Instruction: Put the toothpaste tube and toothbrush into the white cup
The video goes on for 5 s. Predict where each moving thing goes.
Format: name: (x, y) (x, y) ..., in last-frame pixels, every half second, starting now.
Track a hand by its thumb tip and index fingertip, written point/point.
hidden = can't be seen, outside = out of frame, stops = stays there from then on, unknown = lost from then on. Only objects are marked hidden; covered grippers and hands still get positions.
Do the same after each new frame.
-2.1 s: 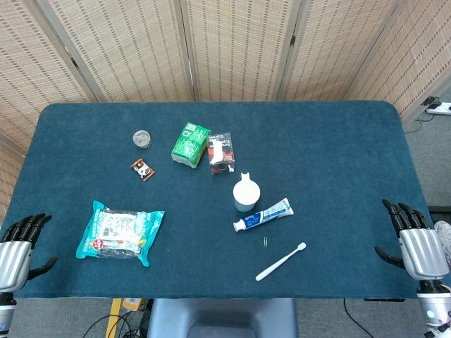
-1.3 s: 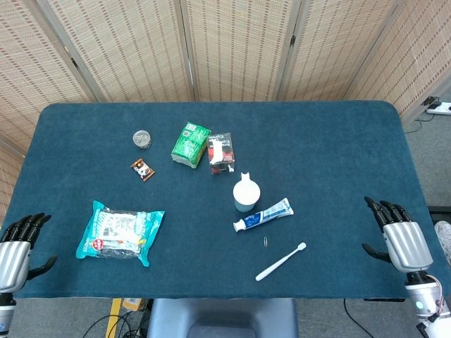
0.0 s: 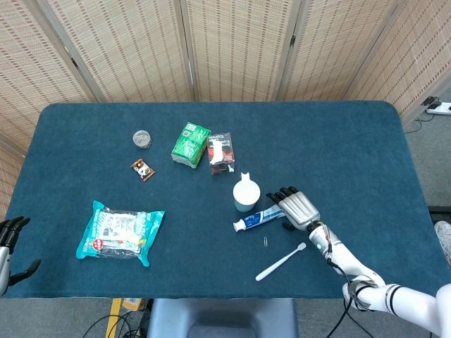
blue and white toothpaste tube: (266, 215) (266, 215) (267, 213) (297, 197) (303, 193) hidden (295, 231) (297, 245) (297, 245) (296, 245) (296, 241)
left robot hand: (39, 261)/(30, 219) (39, 261)/(29, 220) (37, 262)/(27, 221) (40, 261)/(30, 220) (39, 264)/(29, 223) (35, 266)/(24, 225) (34, 266)/(23, 225) (36, 267)/(25, 226) (44, 264)/(35, 223) (41, 267)/(32, 225) (40, 268)/(31, 226)
right robot hand: (283, 224)/(266, 194) (280, 220)/(267, 198) (280, 215)/(271, 199) (309, 198)/(300, 182) (308, 196)/(296, 183) (289, 210)/(266, 191) (279, 218)/(251, 197) (290, 227)/(268, 208) (296, 243)/(283, 232) (291, 243)/(277, 236) (290, 239)/(279, 234)

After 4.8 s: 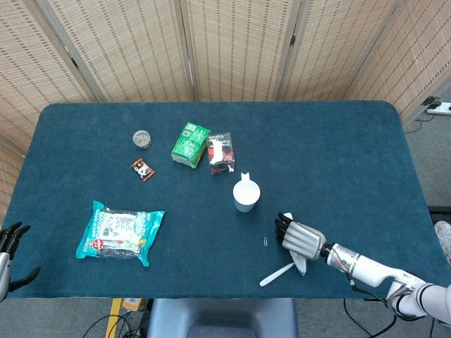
blue and white toothpaste tube: (296, 244) (295, 237) (300, 216) (292, 218) (292, 219) (292, 219) (292, 216) (297, 207) (276, 192) (255, 180) (245, 182)
right robot hand: (288, 243)/(278, 238) (293, 234)/(282, 227) (302, 214)/(293, 200) (296, 221)/(276, 195) (289, 225)/(274, 208) (286, 227)/(273, 214) (285, 223)/(273, 210) (293, 214)/(285, 197) (275, 201)/(272, 182) (254, 188)/(254, 170) (246, 187)/(244, 171)

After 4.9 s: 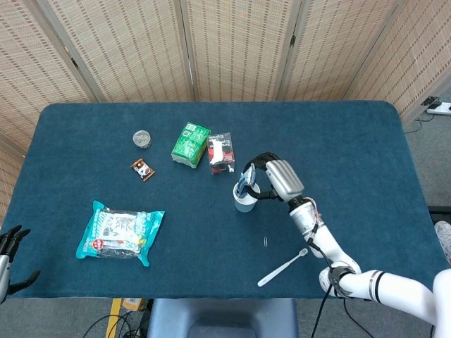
left robot hand: (39, 270)/(30, 230) (39, 272)/(30, 232) (38, 272)/(29, 232) (40, 270)/(30, 230) (44, 267)/(35, 226) (51, 265)/(44, 224) (50, 266)/(44, 225) (54, 265)/(48, 225) (51, 267)/(44, 226) stops
right robot hand: (246, 187)/(245, 170) (244, 191)/(242, 174) (245, 192)/(240, 166) (253, 188)/(248, 155) (274, 201)/(269, 177) (285, 237)/(280, 227) (288, 258)/(277, 247) (285, 265)/(276, 258) (283, 265)/(275, 258) stops

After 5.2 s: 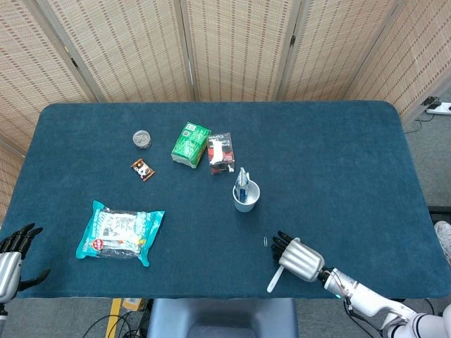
white toothbrush: (283, 266) (294, 230) (299, 227) (299, 227) (299, 226) (299, 227) (301, 230) (301, 230) (299, 227) (294, 225) (294, 225)
right robot hand: (282, 263)/(275, 258) (295, 230)/(285, 222) (301, 213)/(283, 191) (292, 236)/(278, 227) (288, 239)/(279, 235) (293, 241)/(284, 236) (307, 244)/(300, 238) (334, 232)/(323, 220) (321, 227)/(310, 214) (300, 227)/(286, 215) (333, 222)/(320, 206)

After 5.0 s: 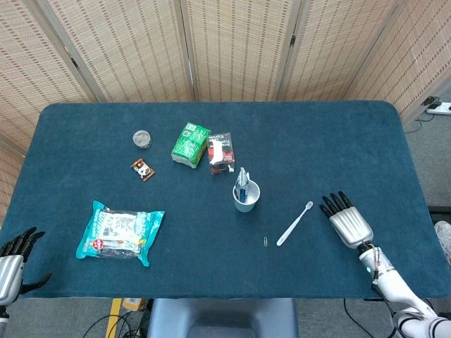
white toothbrush: (294, 225) (294, 225) (292, 224) (290, 223) (290, 223) (289, 224) (286, 229) stops
right robot hand: (333, 222)/(320, 206) (323, 221)/(311, 205) (305, 221)/(293, 206) (290, 225)/(275, 211) (298, 230)/(284, 217) (298, 231)/(284, 218) (295, 238)/(279, 222) (291, 240)/(279, 222) (287, 236)/(277, 222) stops

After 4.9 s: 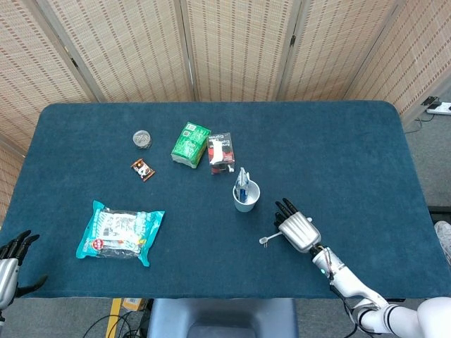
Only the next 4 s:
white toothbrush: (285, 231) (287, 230) (290, 215) (277, 196) (260, 193) (251, 194) (252, 194) (253, 196) (253, 197)
left robot hand: (47, 275)/(39, 235) (47, 276)/(39, 235) (49, 274)/(42, 233) (48, 273)/(41, 233) (46, 275)/(39, 234) (45, 275)/(38, 234) (47, 275)/(40, 234) (47, 273)/(40, 233) (55, 268)/(48, 227)
right robot hand: (285, 233)/(276, 223) (286, 232)/(277, 223) (288, 220)/(284, 211) (273, 199)/(271, 191) (259, 195)/(257, 185) (252, 196)/(251, 185) (254, 196)/(251, 183) (261, 196)/(257, 172) (305, 200)/(296, 178)

